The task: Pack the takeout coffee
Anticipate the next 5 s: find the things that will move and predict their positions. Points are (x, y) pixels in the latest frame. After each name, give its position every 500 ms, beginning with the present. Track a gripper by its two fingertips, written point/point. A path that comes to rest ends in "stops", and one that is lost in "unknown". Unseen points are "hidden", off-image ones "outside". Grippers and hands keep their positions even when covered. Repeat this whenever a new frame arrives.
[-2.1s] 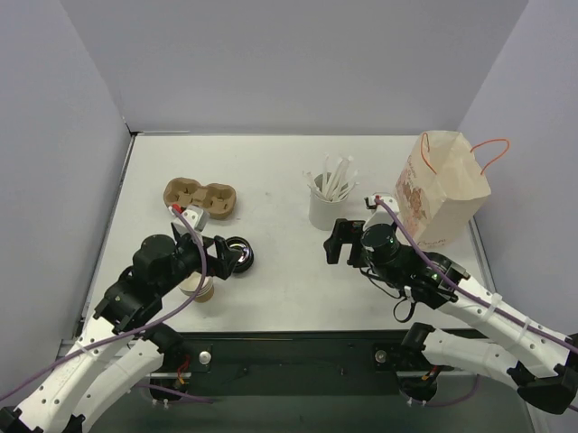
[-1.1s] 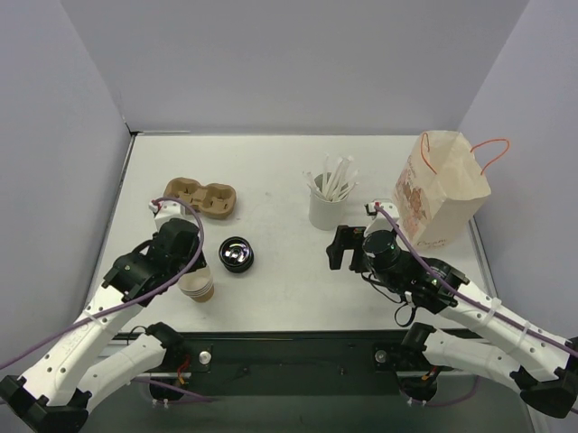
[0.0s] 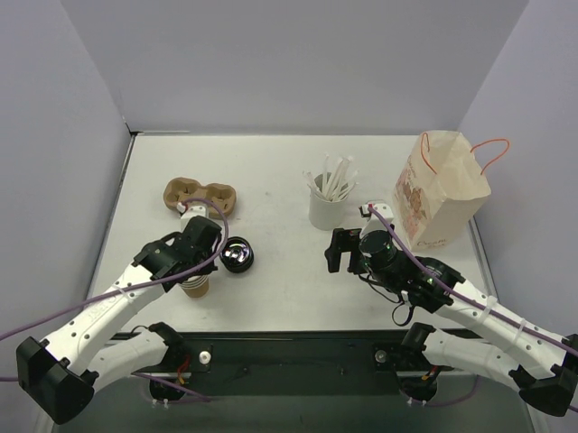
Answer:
brown paper cup: (193, 280) (190, 272) (179, 270) (183, 269) (185, 268) (185, 264) (189, 258) (186, 252) (185, 250) (184, 246) (182, 233)
stack of paper cups: (194, 282) (191, 275) (180, 273) (184, 273) (185, 271) (186, 267) (192, 263) stops
robot's left gripper: (204, 264)/(206, 264) (194, 256)/(194, 256) (188, 255)/(188, 255) (192, 253)/(192, 253) (188, 253)/(195, 253) (188, 252)/(188, 252) (181, 241)/(181, 241) (177, 217)/(177, 217) (176, 223)/(191, 224) (179, 236)/(193, 237) (185, 228)/(185, 228)

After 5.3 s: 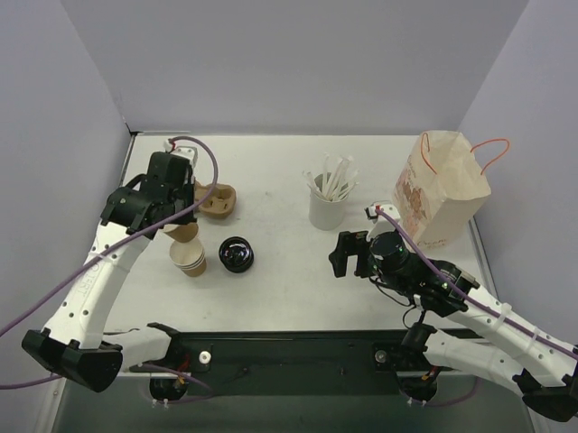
brown paper cup: (181, 226) (259, 229) (284, 245) (293, 251) stops
black cup lid: (236, 253) (236, 253) hidden (236, 253) (236, 253) (236, 253) (235, 252) (235, 249) (236, 246) (240, 237) (254, 237)
robot's left gripper: (186, 215)/(186, 215) (271, 224)/(271, 224) (299, 242)/(299, 242) (298, 247)/(311, 254) (260, 228)/(277, 234) (234, 239)/(248, 242) (241, 245)/(251, 247) (244, 245)/(248, 246) (242, 243)/(245, 243) (248, 236)/(251, 237) (262, 240)/(264, 241)
robot's right gripper: (331, 256)/(362, 251) (346, 257)/(377, 252) (362, 255)/(393, 253) (363, 255)/(395, 254) (362, 256)/(394, 255) (360, 257)/(392, 256) (360, 257)/(391, 256) (359, 257)/(391, 256) (359, 258)/(391, 257) (335, 260)/(364, 255) (307, 248)/(332, 244)

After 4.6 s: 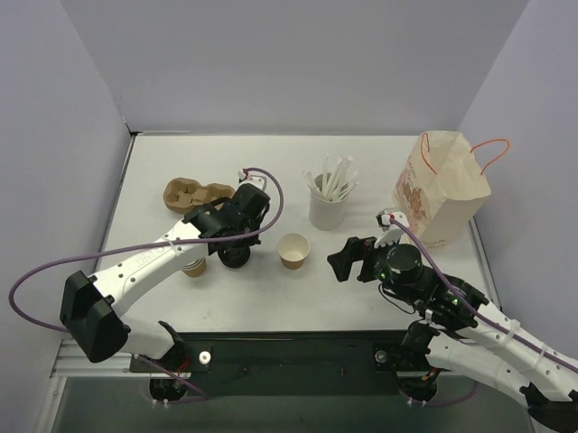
black cup lid: (241, 235) (257, 238) (267, 242) (272, 243) (284, 239) (284, 231) (279, 228) (290, 236) stops
robot's left gripper: (249, 235)/(252, 236) (268, 241)/(270, 241) (277, 248)/(279, 248) (280, 250)/(282, 251) (267, 232)/(281, 240) (264, 234)/(277, 247) (266, 234)/(274, 250) (271, 229)/(271, 233) (279, 227)/(274, 229) (277, 227)/(273, 229) (274, 229)/(267, 231)
robot's right gripper: (328, 257)/(357, 251) (300, 240)/(324, 239) (276, 222)/(297, 229) (274, 240)/(284, 243) (289, 236)/(291, 236) (294, 227)/(295, 227) (278, 227)/(277, 228) (289, 232)/(288, 232) stops

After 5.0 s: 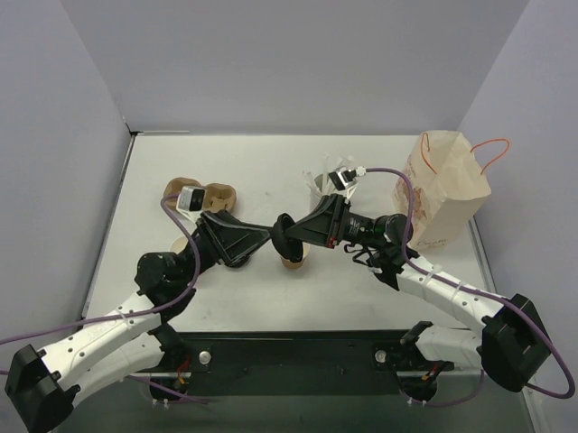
black cup lid: (287, 238) (285, 238) (284, 234) (284, 232) (283, 221) (283, 245) (288, 246) (292, 246) stops
robot's left gripper: (275, 229)/(268, 231) (274, 230)/(268, 232) (277, 237)/(274, 238) (277, 239)/(277, 239) (280, 221)/(280, 221) (286, 248)/(286, 248) (300, 244)/(300, 244) (299, 248)/(299, 248) (298, 249)/(298, 249) (302, 245)/(302, 245) (302, 251)/(302, 251)
robot's right gripper: (285, 232)/(284, 232) (284, 231)/(283, 231) (282, 229)/(281, 229) (284, 232)/(278, 232) (322, 236)/(336, 231) (349, 254)/(374, 251) (352, 254)/(378, 253) stops

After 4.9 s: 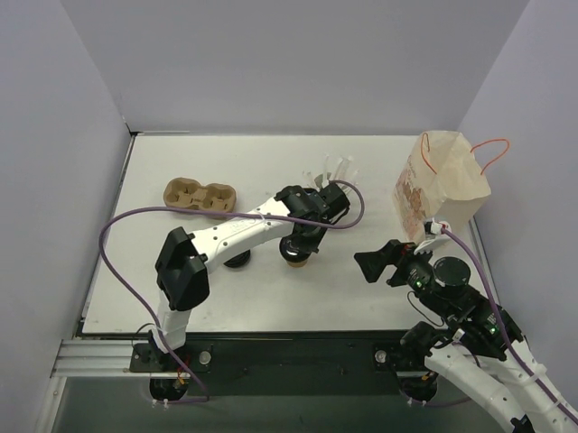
robot's left gripper: (303, 249)/(303, 249) (304, 248)/(304, 248) (304, 247)/(306, 249) (305, 240)/(313, 245) (272, 219)/(285, 223) (271, 229)/(282, 231) (275, 235)/(286, 236) (270, 238)/(283, 239) (277, 242)/(289, 243) (280, 247)/(292, 249) (280, 247)/(292, 248)
robot's right gripper: (355, 254)/(381, 252) (356, 254)/(382, 252) (356, 254)/(383, 252) (356, 254)/(383, 252) (328, 248)/(355, 249) (304, 234)/(328, 236) (302, 236)/(313, 236) (300, 242)/(309, 242) (297, 241)/(313, 240) (301, 250)/(314, 252) (304, 253)/(310, 254)

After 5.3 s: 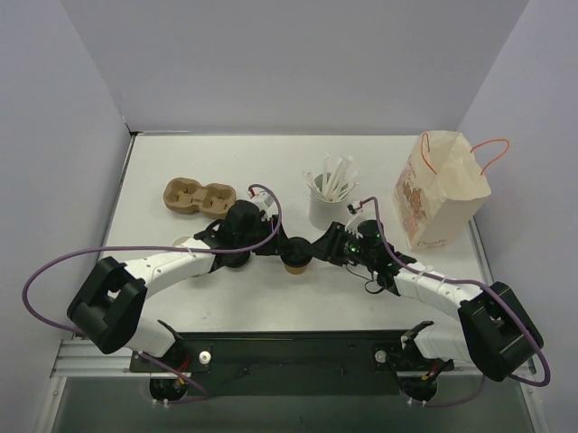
brown paper cup: (295, 257) (295, 257) (295, 257) (294, 257) (294, 257) (293, 257) (292, 256) (290, 256) (335, 255) (377, 254) (383, 254)
black cup lid: (296, 252) (296, 252) (295, 252) (294, 253) (294, 253) (293, 252) (292, 251) (292, 251) (336, 251) (379, 250) (386, 250)
robot's left gripper: (280, 247)/(292, 248) (279, 246)/(292, 246) (279, 246)/(292, 246) (278, 247)/(292, 247) (272, 219)/(289, 220) (213, 229)/(235, 233) (196, 240)/(218, 244) stops
robot's right gripper: (306, 252)/(311, 254) (306, 254)/(311, 256) (305, 251)/(311, 253) (302, 240)/(313, 242) (311, 238)/(321, 239) (308, 249)/(320, 254) (299, 250)/(308, 254) (302, 253)/(302, 253) (339, 251)/(340, 251) (404, 257)/(405, 258) (399, 254)/(400, 254)

